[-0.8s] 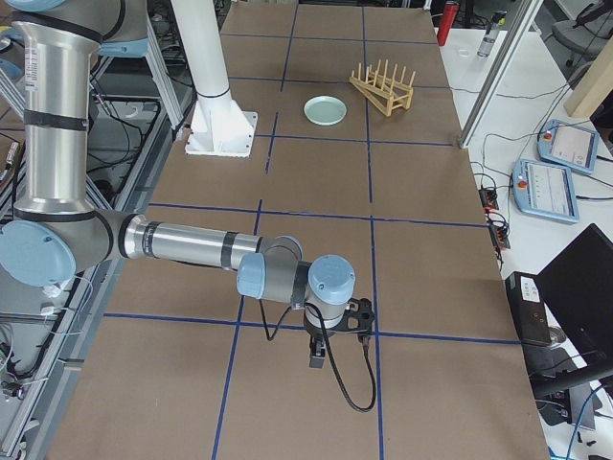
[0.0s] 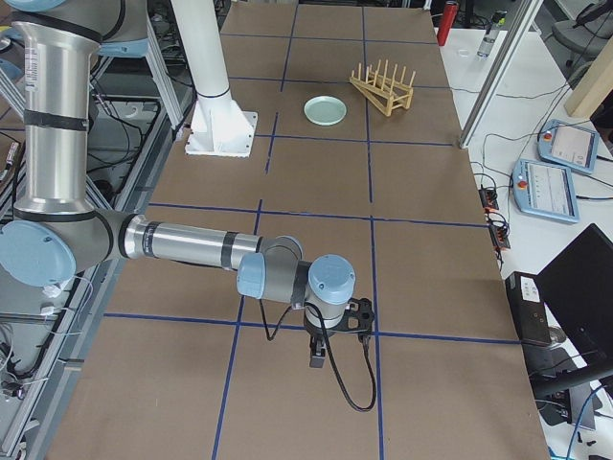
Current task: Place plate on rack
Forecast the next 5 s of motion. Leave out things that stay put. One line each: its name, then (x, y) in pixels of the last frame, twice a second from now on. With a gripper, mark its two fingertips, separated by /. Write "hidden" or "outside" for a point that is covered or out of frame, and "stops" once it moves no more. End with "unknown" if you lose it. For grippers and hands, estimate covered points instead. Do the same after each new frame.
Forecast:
pale green plate: (325, 110) (325, 110) (325, 110) (325, 110) (325, 110) (325, 110) (325, 110) (336, 99) (349, 87) (362, 74) (382, 61)
right gripper: outside outside (375, 49)/(367, 41) (363, 78)/(354, 68) (346, 116)/(337, 102) (339, 125)/(332, 112) (335, 128)/(329, 115) (346, 111)/(341, 101) (359, 91)/(355, 84) (372, 71)/(370, 67) (389, 52)/(389, 49)

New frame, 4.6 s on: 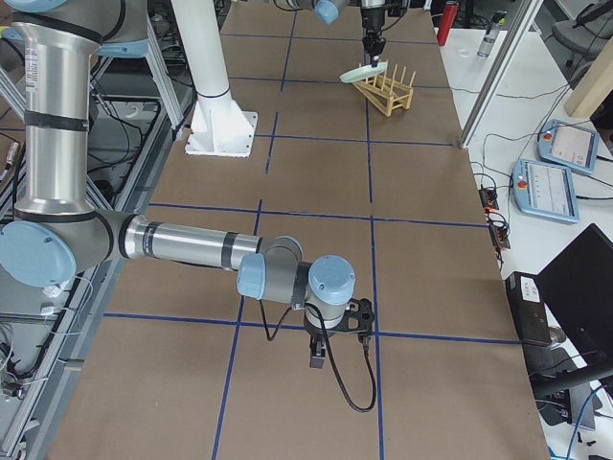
pale green plate: (364, 72) (386, 58) (408, 45) (415, 43) (408, 52) (405, 59) (403, 66) (400, 73) stops
right gripper: (374, 67)/(373, 64) (393, 48)/(393, 45) (411, 29)/(414, 26) (417, 24)/(421, 21) (409, 34)/(413, 31) (404, 41)/(409, 36) (399, 47)/(406, 41) (394, 53)/(403, 45) outside outside outside

